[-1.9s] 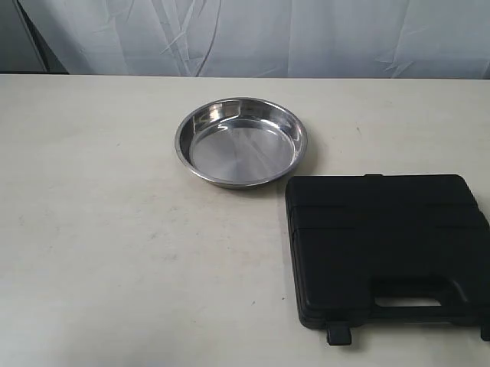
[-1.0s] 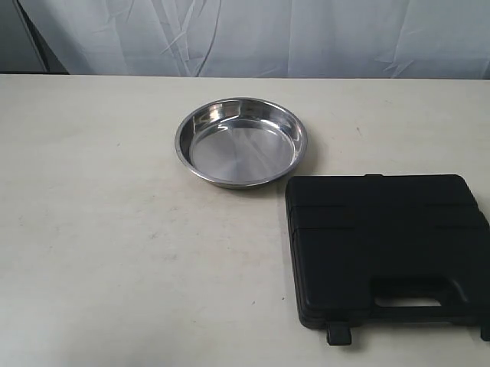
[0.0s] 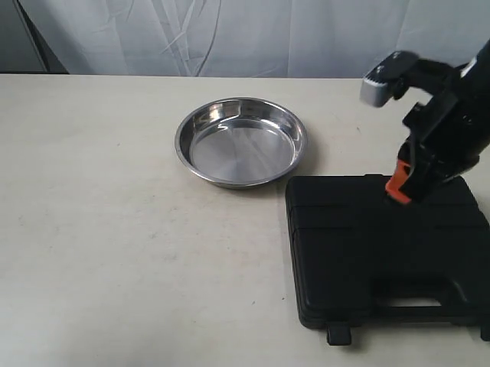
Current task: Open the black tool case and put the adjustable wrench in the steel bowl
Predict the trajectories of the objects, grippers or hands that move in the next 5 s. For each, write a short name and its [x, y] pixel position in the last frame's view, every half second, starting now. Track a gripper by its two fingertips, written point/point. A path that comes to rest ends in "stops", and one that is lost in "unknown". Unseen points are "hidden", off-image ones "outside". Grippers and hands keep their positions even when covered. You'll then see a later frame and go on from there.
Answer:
black tool case: [390, 251] [390, 251] [390, 251] [390, 251] [390, 251] [390, 251] [389, 247] [389, 246] [389, 244] [391, 240] [393, 235]
robot's right gripper: [387, 196]/[388, 196] [396, 285]/[396, 285] [410, 321]/[406, 284] [430, 345]/[419, 316] [402, 325]/[391, 285] [398, 329]/[387, 291] [394, 331]/[383, 294] [390, 317]/[386, 299] [391, 312]/[387, 296] [402, 298]/[398, 281] [404, 245]/[401, 227]

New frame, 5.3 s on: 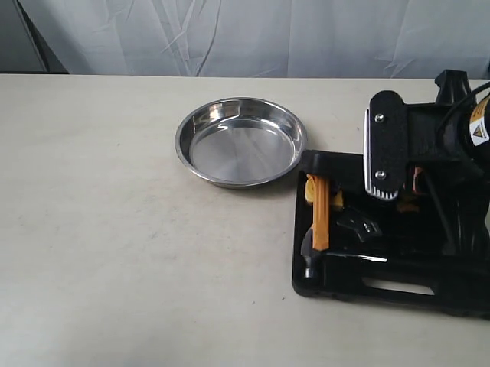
black tool case: [394, 232] [394, 210] [395, 189] [395, 182] [394, 195] stops
robot's right gripper: [410, 185]/[410, 171] [418, 134]/[418, 122] [418, 76]/[419, 71] [397, 52]/[397, 52] [383, 94]/[383, 94] [372, 71]/[372, 71] [420, 167]/[420, 167] [324, 125]/[324, 125] [412, 82]/[412, 82] [348, 191]/[348, 191] [347, 58]/[347, 58]

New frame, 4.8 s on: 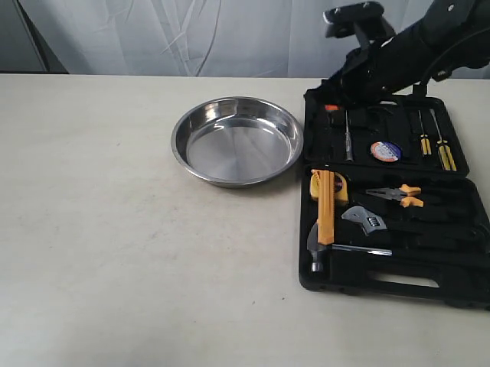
adjustable wrench with black handle: [402, 226] [402, 226] [402, 226] [402, 226] [402, 226] [402, 226] [402, 226] [402, 226] [402, 226] [388, 179] [319, 118]
robot's right gripper: [327, 99]/[327, 99] [398, 60]/[398, 60] [417, 184]/[417, 184] [380, 198]/[380, 197] [418, 265]/[422, 244] [403, 215]/[407, 191] [406, 232]/[403, 206] [402, 233]/[400, 206] [401, 236]/[399, 221] [407, 202]/[406, 185] [302, 115]/[310, 100]

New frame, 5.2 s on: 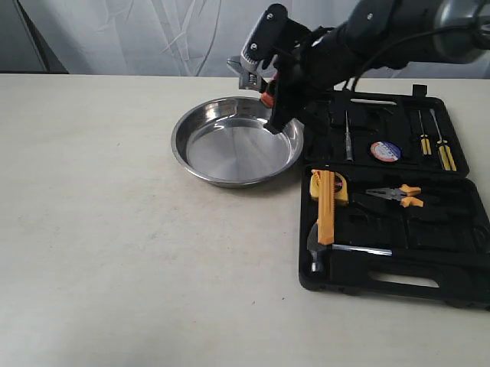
adjustable wrench with black handle: [279, 97] [264, 120] [249, 142] [243, 151] stops
robot's right gripper: [267, 99]/[274, 86] [234, 114]/[238, 102] [234, 137]/[241, 126] [241, 87]/[241, 87] [335, 37]/[335, 37] [430, 150]/[430, 150] outside outside outside outside outside

